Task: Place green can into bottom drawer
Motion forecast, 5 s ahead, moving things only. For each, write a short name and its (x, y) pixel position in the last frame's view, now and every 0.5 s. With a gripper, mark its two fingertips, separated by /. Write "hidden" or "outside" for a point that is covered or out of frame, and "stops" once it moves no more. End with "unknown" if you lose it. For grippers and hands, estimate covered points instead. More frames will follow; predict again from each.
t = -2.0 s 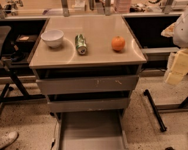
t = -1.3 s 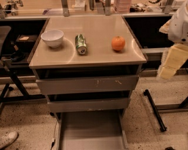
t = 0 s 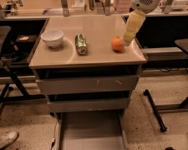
robot gripper: (125, 44)/(133, 8) (107, 45)/(117, 11) (91, 46)/(102, 14) (87, 45)/(99, 15) (80, 43)/(95, 17) (76, 43)/(93, 21) (71, 44)/(90, 27) (66, 47)/(86, 33) (63, 48)/(84, 35) (66, 49)/(87, 37) (68, 51)/(90, 40)

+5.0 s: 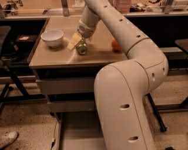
green can: (81, 44) (79, 45) (76, 45) (77, 43) (82, 41) (85, 48) (88, 56) (92, 61) (96, 72) (99, 83) (100, 94)
robot gripper: (68, 51)/(90, 40) (72, 52)/(86, 44) (74, 51)/(82, 45) (76, 50)/(82, 43) (81, 49)/(86, 41) (84, 56)/(89, 47) (88, 64)/(92, 54) (90, 69)/(96, 59) (93, 80)/(99, 69) (96, 91)/(101, 80) (97, 102)/(102, 91)

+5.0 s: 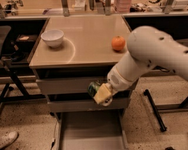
green can: (100, 94) (101, 110) (101, 119) (100, 123) (99, 127) (98, 129) (95, 131) (93, 132) (91, 133) (89, 134) (86, 135)
robot gripper: (97, 102)/(102, 91) (98, 117)/(103, 107) (98, 125)/(103, 116) (97, 129)/(102, 121) (96, 133)/(101, 125) (95, 134)/(99, 127) (93, 134)/(97, 129) (92, 136)/(95, 130) (90, 137)/(93, 131) (88, 138)/(91, 132) (86, 139)/(89, 134)

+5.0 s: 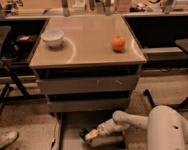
robot gripper: (86, 139)/(89, 134) (86, 139)/(88, 134) (86, 139)/(89, 135) (86, 138)/(89, 135) (86, 138)/(89, 135) (86, 138)/(89, 135) (86, 138)/(89, 135) (85, 134)/(90, 138) (85, 133)/(91, 138) (89, 129)/(95, 134) (98, 118)/(104, 124)

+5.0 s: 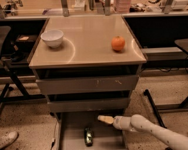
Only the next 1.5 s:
robot gripper: (98, 118)/(104, 124) (107, 118)/(112, 124) (117, 117)/(121, 124) (123, 117)/(127, 125)

